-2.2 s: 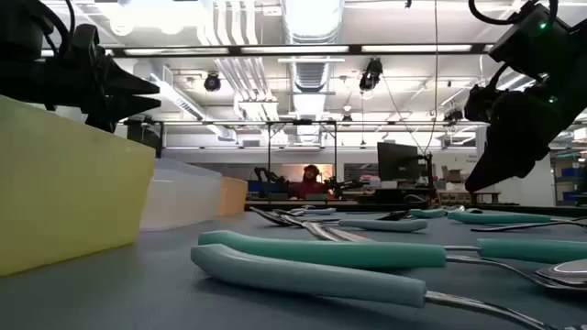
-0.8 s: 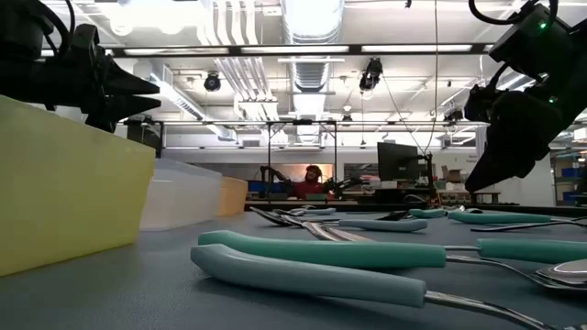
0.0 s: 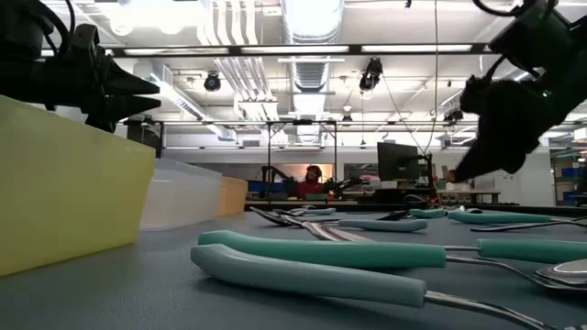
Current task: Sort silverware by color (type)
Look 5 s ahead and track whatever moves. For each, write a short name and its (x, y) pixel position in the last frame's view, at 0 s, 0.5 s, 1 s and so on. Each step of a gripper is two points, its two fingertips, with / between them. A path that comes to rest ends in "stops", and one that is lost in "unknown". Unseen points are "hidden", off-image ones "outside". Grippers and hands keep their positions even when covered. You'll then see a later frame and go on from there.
blue-handled spoon: (461, 210) (461, 210) (461, 210) (461, 210) (461, 210) (461, 210) (461, 210) (461, 210) (460, 210) (417, 167) (323, 100)
robot's left gripper: (159, 103)/(158, 92) (159, 103)/(158, 92) (159, 103)/(158, 92) (159, 103)/(158, 92) (159, 103)/(158, 92) (156, 72)/(156, 60) (156, 65)/(155, 52) (165, 35)/(167, 23) (142, 22)/(148, 15) (94, 8)/(101, 1) (113, 29)/(120, 22)
robot's right gripper: (455, 178)/(455, 181) (430, 149)/(431, 154) (408, 114)/(410, 121) (417, 125)/(423, 131) (418, 147)/(430, 153) (417, 170)/(428, 174) (450, 185)/(465, 186) (454, 215)/(470, 215) (471, 235)/(478, 234) (435, 196)/(439, 196) (322, 83)/(323, 86)

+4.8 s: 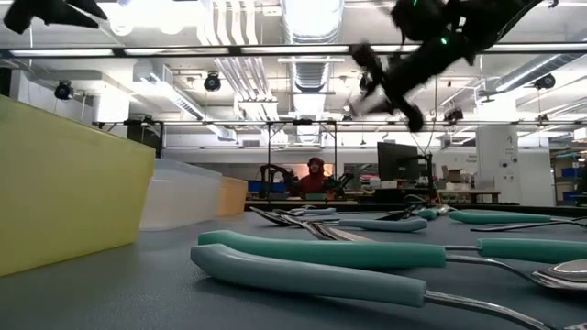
blue-handled spoon: (357, 105) (273, 93) (223, 128) hidden hidden hidden hidden hidden hidden hidden hidden
robot's left gripper: (102, 27)/(109, 20) (115, 21)/(121, 13) (112, 14)/(117, 5) (111, 15)/(116, 7) (111, 15)/(117, 7) (113, 16)/(118, 7) (114, 17)/(119, 8) (114, 18)/(119, 9) stops
robot's right gripper: (345, 110)/(347, 112) (267, 96)/(269, 98) (211, 128)/(213, 130) (210, 158)/(218, 163) (293, 181)/(296, 181) (315, 198)/(315, 197) (320, 211)/(317, 209) (314, 209)/(310, 207) (306, 208)/(302, 207) (312, 218)/(307, 216) (318, 221)/(317, 221)

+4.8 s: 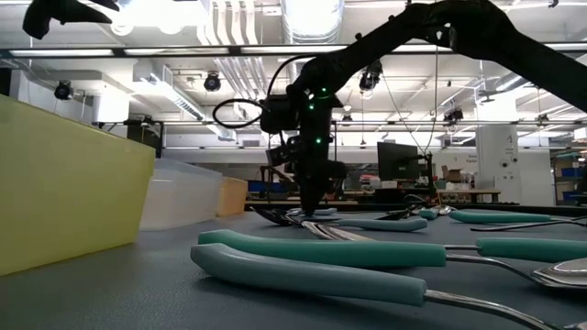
blue-handled utensil: (311, 212) (324, 211) (232, 144) hidden hidden hidden hidden hidden hidden hidden hidden
green-handled spoon: (435, 213) (435, 213) (435, 213) (435, 213) (435, 213) (435, 213) (435, 213) (434, 213) (433, 213) (383, 154) (300, 56)
robot's left gripper: (114, 20)/(120, 11) (114, 24)/(119, 15) (113, 25)/(119, 16) (113, 28)/(118, 20) (113, 31)/(119, 23) (114, 32)/(120, 23) (120, 31)/(126, 23) (123, 26)/(129, 18) (123, 26)/(129, 19) (125, 25)/(131, 17) (138, 25)/(143, 15)
robot's right gripper: (315, 221)/(312, 220) (319, 206)/(318, 207) (214, 123)/(214, 123) (197, 128)/(199, 129) (206, 123)/(214, 127) (316, 160)/(324, 161) (401, 185)/(412, 183) (425, 209)/(439, 209) (435, 221)/(442, 221) (420, 187)/(425, 188) (294, 64)/(296, 68)

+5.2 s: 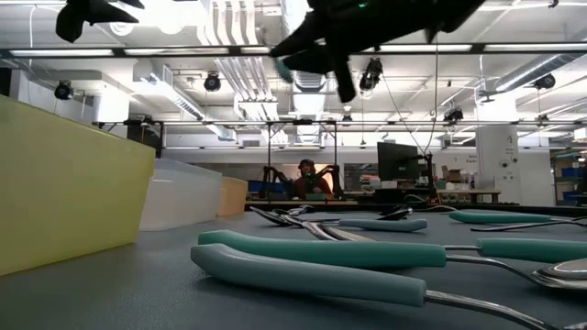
green-handled spoon: (274, 55) (182, 78) (136, 128) (150, 218) stops
blue-handled fork: (356, 224) (356, 224) (356, 224) (356, 224) (356, 224) (356, 224) (356, 224) (355, 224) (355, 224) (354, 224) (342, 174)
robot's left gripper: (141, 20)/(146, 10) (140, 11)/outside (138, 5)/outside (138, 22)/(139, 9) (174, 65)/(175, 54) (240, 78)/(242, 66) (289, 134)/(291, 126) (303, 190)/(300, 188) (346, 214)/(343, 215) (323, 244)/(320, 247) (312, 176)/(312, 176)
robot's right gripper: (267, 61)/(269, 65) (178, 83)/(182, 87) (134, 130)/(144, 136) (222, 139)/(239, 141) (324, 141)/(334, 138) (405, 145)/(414, 143) (437, 135)/(445, 138) (447, 145)/(453, 146) stops

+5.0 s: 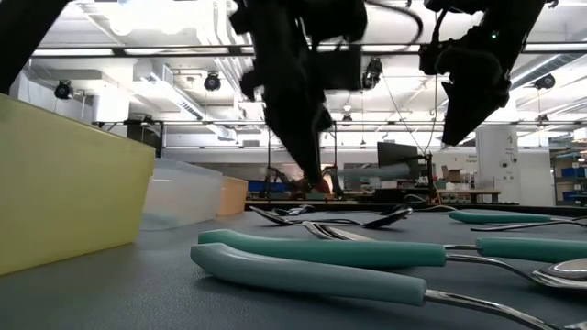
blue-handled fork: (342, 174) (273, 150) (205, 164) hidden hidden hidden hidden hidden hidden hidden hidden
robot's left gripper: (312, 176)/(312, 176) (260, 145)/(260, 145) (186, 168)/(186, 168) (181, 173)/(182, 172) (233, 146)/(233, 139) (298, 163)/(300, 161) (313, 214)/(313, 215) (312, 226)/(311, 228) (311, 232)/(309, 233) (310, 239)/(310, 239) (327, 182)/(328, 182)
robot's right gripper: (448, 145)/(452, 146) (444, 144)/(450, 145) (433, 139)/(443, 139) (426, 135)/(436, 136) (429, 137)/(438, 139) (433, 140)/(440, 141) stops

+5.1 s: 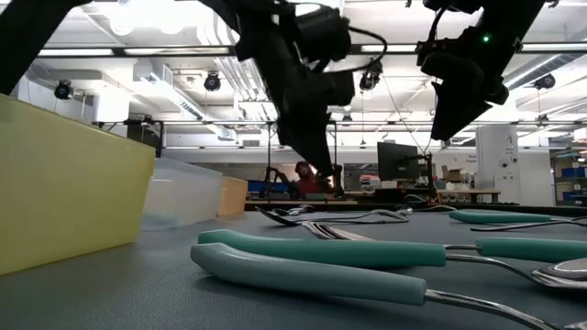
all-metal fork: (351, 217) (351, 217) (351, 217) (351, 217) (351, 217) (351, 217) (351, 217) (351, 217) (344, 216) (269, 175) (153, 108)
robot's left gripper: (328, 171)/(328, 171) (332, 163)/(332, 163) (326, 197)/(326, 197) (326, 200)/(326, 200) (330, 196)/(330, 196) (331, 195)/(331, 195) (330, 194)/(337, 194) (345, 208)/(352, 209) (338, 224)/(342, 224) (328, 156)/(328, 156) (244, 64)/(245, 64)

